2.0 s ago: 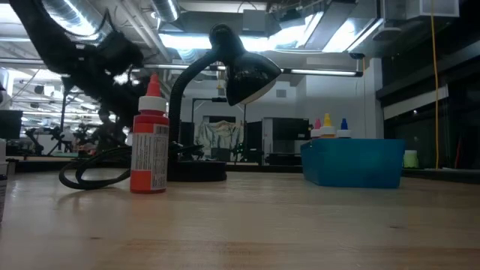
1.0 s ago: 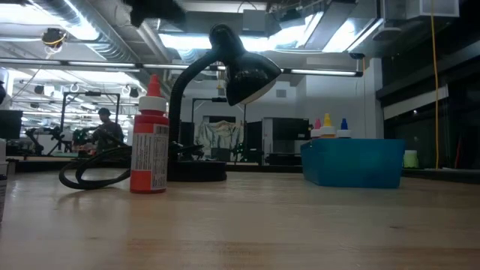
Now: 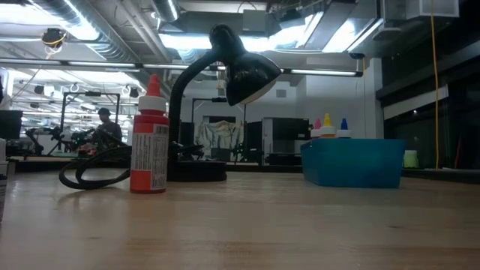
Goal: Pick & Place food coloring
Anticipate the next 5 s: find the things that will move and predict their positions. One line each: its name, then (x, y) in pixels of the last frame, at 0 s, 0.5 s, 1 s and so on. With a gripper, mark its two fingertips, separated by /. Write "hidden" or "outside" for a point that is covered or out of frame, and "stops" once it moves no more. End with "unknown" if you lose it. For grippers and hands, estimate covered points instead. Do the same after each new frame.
dark food coloring bottle: hidden hidden hidden hidden hidden hidden (305, 37) (329, 78) (352, 119) hidden hidden
robot's right gripper: outside outside outside outside outside outside (302, 33)/(305, 35) (340, 75)/(340, 77) (346, 112)/(346, 114) (349, 138)/(349, 138) (353, 156)/(352, 156)

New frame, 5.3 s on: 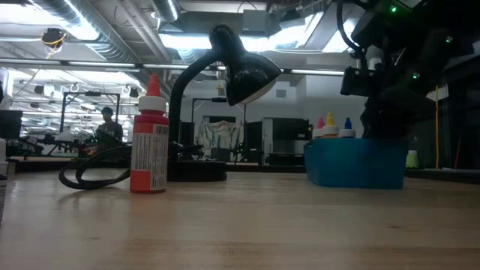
robot's left gripper: outside outside (155, 23)/(166, 19) (152, 55)/(161, 56) (172, 98)/(179, 96) (167, 123)/(174, 120) (156, 141)/(163, 140) (161, 166)/(169, 166) (167, 166)/(174, 169) (171, 164)/(179, 167) (170, 164)/(179, 167)
robot's right gripper: (355, 157)/(353, 157) (350, 144)/(348, 144) (331, 107)/(329, 111) (324, 71)/(318, 80) (333, 63)/(323, 75) (333, 62)/(324, 75) (333, 59)/(325, 72) stops

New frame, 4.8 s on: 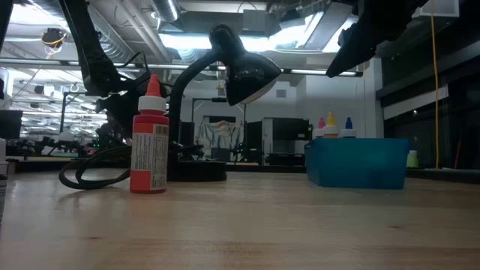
small red food coloring bottle: (133, 146) (133, 146) (133, 146) (133, 146) (133, 146) (133, 146) (145, 118) (157, 91) (168, 58) (173, 13) hidden
robot's left gripper: (170, 164)/(178, 167) (170, 163)/(180, 166) (172, 163)/(178, 165) (174, 164)/(178, 165) (176, 164)/(178, 164) (177, 164)/(179, 164) (181, 155)/(183, 155) (174, 112)/(176, 111) (174, 55)/(174, 52) (181, 9)/(181, 4) outside
robot's right gripper: (334, 58)/(325, 72) (334, 58)/(325, 72) (331, 60)/(324, 72) (330, 61)/(324, 71) (330, 62)/(324, 71) (329, 62)/(324, 70) (330, 62)/(324, 70) (323, 58)/(317, 66) (316, 48)/(308, 60) outside outside

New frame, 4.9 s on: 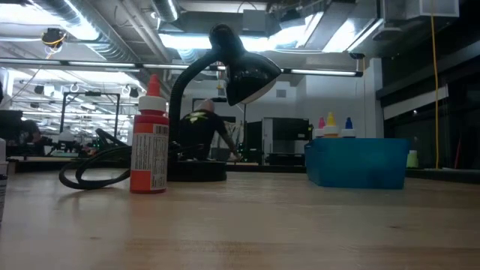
robot's left gripper: outside outside outside outside outside outside outside outside (249, 5)/outside outside outside
robot's right gripper: outside outside outside outside outside outside outside outside outside outside (303, 3)/(305, 5)

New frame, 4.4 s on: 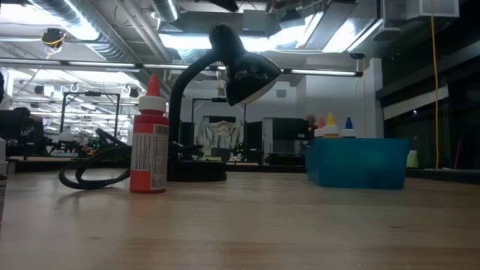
robot's left gripper: (235, 8)/outside outside outside outside outside outside outside outside outside outside (150, 6)/outside
robot's right gripper: outside outside/(297, 2) (328, 52)/(328, 52) (347, 95)/(349, 95) (348, 120)/(351, 120) (345, 144)/(349, 143) (347, 150)/(350, 150) (348, 152)/(351, 151) (347, 152)/(353, 151) (341, 144)/(347, 144) (338, 120)/(343, 118)

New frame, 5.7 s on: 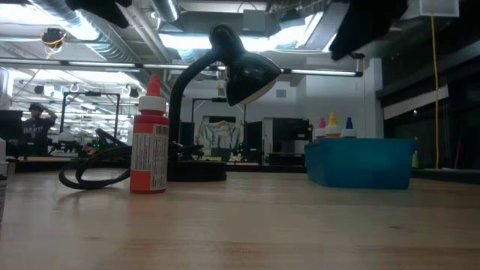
robot's left gripper: (128, 26)/(130, 6) (102, 45)/(96, 9) (45, 108)/(17, 64) outside outside outside outside outside outside outside outside
robot's right gripper: (328, 48)/(330, 55) (346, 7)/(344, 25) outside/(352, 18) outside/(353, 19) outside/(353, 19) outside/(353, 18) outside/(353, 19) (361, 5)/(357, 24) stops

